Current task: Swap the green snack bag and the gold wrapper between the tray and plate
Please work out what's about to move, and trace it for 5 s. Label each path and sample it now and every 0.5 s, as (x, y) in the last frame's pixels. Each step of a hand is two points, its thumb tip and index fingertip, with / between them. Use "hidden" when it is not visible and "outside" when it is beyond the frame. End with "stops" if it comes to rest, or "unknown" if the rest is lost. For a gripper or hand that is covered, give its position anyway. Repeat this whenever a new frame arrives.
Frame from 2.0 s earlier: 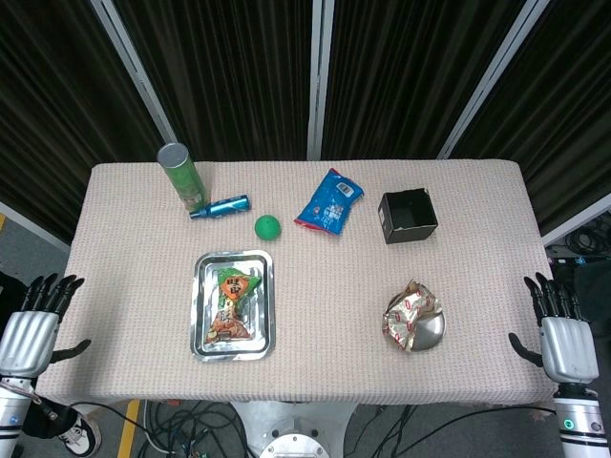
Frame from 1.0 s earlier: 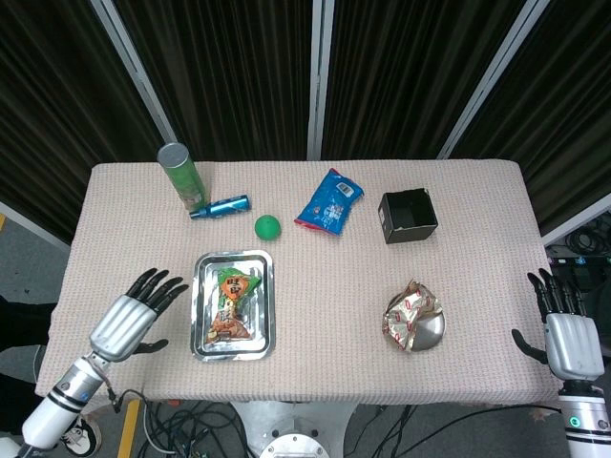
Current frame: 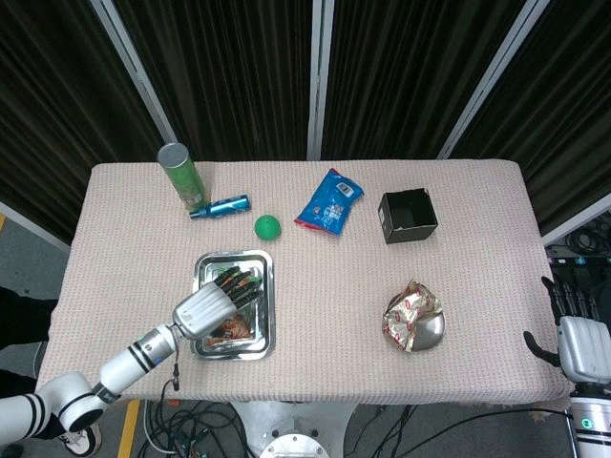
green snack bag: (232, 305) (232, 306) (231, 309) (229, 312) (221, 309) (224, 302) (278, 277) (307, 264) (316, 264) stops
left robot hand: (225, 331)/(262, 293) (226, 335)/(260, 298) (224, 339)/(256, 298) (228, 337)/(250, 305) (226, 331)/(245, 302) (235, 325)/(250, 295) (288, 300)/(298, 280) (317, 283)/(329, 259) (308, 274)/(336, 232) (230, 278)/(251, 227) (149, 317)/(153, 261)
right robot hand: (525, 332)/(542, 278) (526, 331)/(541, 279) (524, 330)/(540, 279) (525, 331)/(540, 279) (524, 330)/(539, 279) (526, 330)/(542, 278) (534, 330)/(552, 279) (529, 329)/(548, 278) (525, 329)/(541, 277) (501, 324)/(502, 273) (450, 319)/(430, 270)

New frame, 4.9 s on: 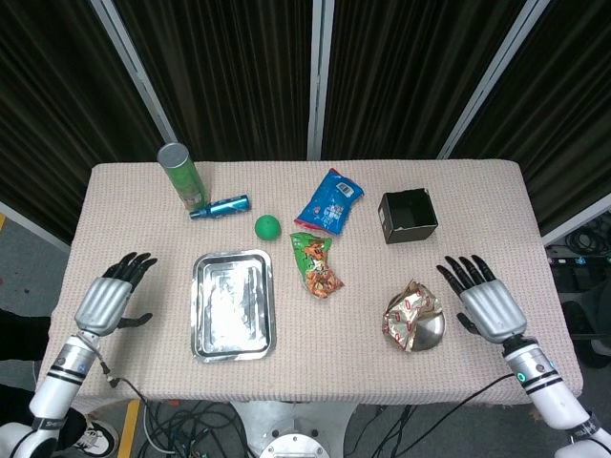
green snack bag: (316, 264) (316, 264) (316, 264) (316, 264) (316, 264) (316, 264) (316, 264) (315, 265) (317, 267) (328, 266) (365, 281)
gold wrapper: (410, 314) (405, 315) (402, 316) (364, 316) (326, 327) (319, 329) stops
left robot hand: (151, 315)/(157, 260) (139, 324)/(140, 268) (133, 328)/(132, 272) (125, 327)/(122, 272) (119, 330)/(116, 274) (117, 330)/(112, 274) (114, 329)/(108, 273) (113, 330)/(106, 275) (109, 335)/(102, 278) (110, 333)/(103, 277) (118, 329)/(113, 274)
right robot hand: (458, 315)/(438, 266) (419, 334)/(397, 285) (404, 332)/(387, 299) (371, 324)/(352, 299) (335, 335)/(295, 294) (343, 298)/(307, 253) (338, 272)/(315, 229) (319, 272)/(298, 243) (312, 276)/(295, 260) (326, 270)/(312, 253) (367, 286)/(351, 263)

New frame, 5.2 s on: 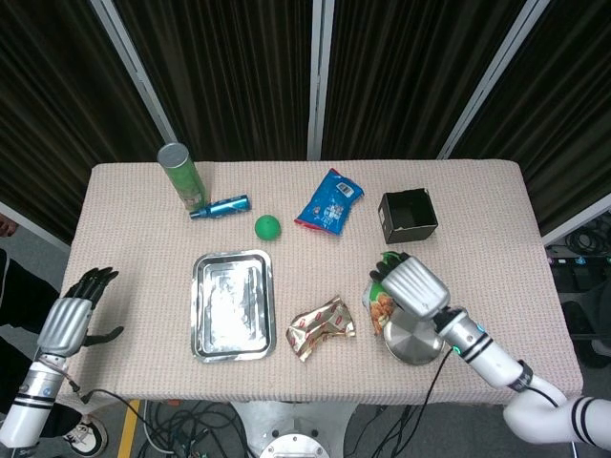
green snack bag: (385, 292) (394, 335) (409, 338) (419, 338) stops
gold wrapper: (320, 327) (320, 327) (320, 327) (320, 327) (320, 327) (320, 327) (320, 327) (321, 328) (309, 320) (255, 294) (226, 301)
left robot hand: (122, 328)/(117, 273) (127, 327)/(122, 271) (131, 328)/(128, 271) (142, 329)/(142, 271) (206, 347)/(219, 286) (284, 361)/(311, 304) (315, 353)/(342, 302) (319, 349)/(337, 307) (311, 330)/(323, 303) (254, 309)/(264, 267) (220, 315)/(231, 255)
right robot hand: (390, 300)/(371, 275) (399, 339)/(383, 317) (412, 341)/(397, 316) (430, 333)/(405, 281) (477, 290)/(471, 223) (511, 276)/(523, 205) (532, 273)/(552, 203) (536, 275)/(557, 204) (537, 275)/(558, 205) (528, 276)/(548, 206) (523, 278)/(541, 208)

